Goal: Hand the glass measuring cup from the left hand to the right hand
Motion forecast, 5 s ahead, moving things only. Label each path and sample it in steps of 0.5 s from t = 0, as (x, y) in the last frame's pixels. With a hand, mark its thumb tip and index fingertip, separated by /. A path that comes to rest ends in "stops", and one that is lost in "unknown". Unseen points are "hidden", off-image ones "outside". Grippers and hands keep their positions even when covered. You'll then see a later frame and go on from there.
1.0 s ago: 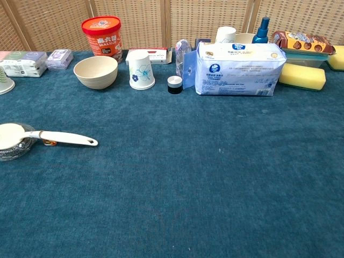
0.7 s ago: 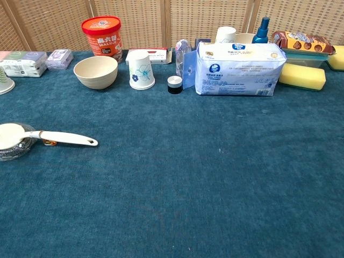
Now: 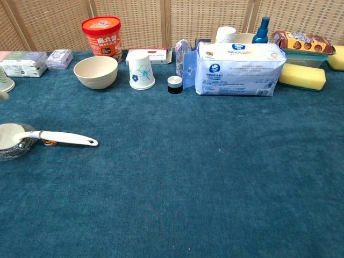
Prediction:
steel wool scrubber with white handle: (31, 140) (31, 141) (28, 146) (25, 142) (32, 116) (75, 103) (166, 107) (213, 102) (223, 91) (228, 86) (233, 82)
left robot hand: (0, 134)/(8, 97) (0, 148)/(28, 109) (0, 161)/(28, 125) (0, 160)/(21, 124) (3, 139)/(31, 104) (41, 125)/(68, 90) (127, 129)/(147, 92) (174, 123)/(188, 84) (184, 114)/(197, 74) (189, 109)/(200, 69) (194, 108)/(203, 67)
right robot hand: outside outside outside outside outside outside (343, 99)/(326, 32) (343, 102)/(325, 33) (324, 116)/(290, 46) (290, 118)/(253, 48) (263, 102)/(238, 55)

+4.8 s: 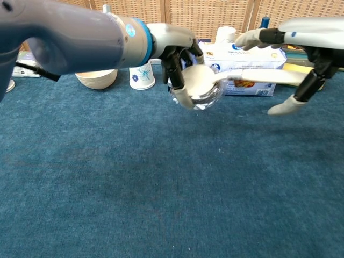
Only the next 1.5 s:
steel wool scrubber with white handle: (233, 83) (234, 80) (237, 79) (242, 80)
left robot hand: (192, 108)/(203, 67) (196, 108)/(204, 67) (200, 110)/(207, 68) (198, 103)/(209, 63)
right robot hand: (268, 112)/(235, 43) (254, 87)/(241, 73) (252, 78)/(247, 87) (259, 79)/(254, 91)

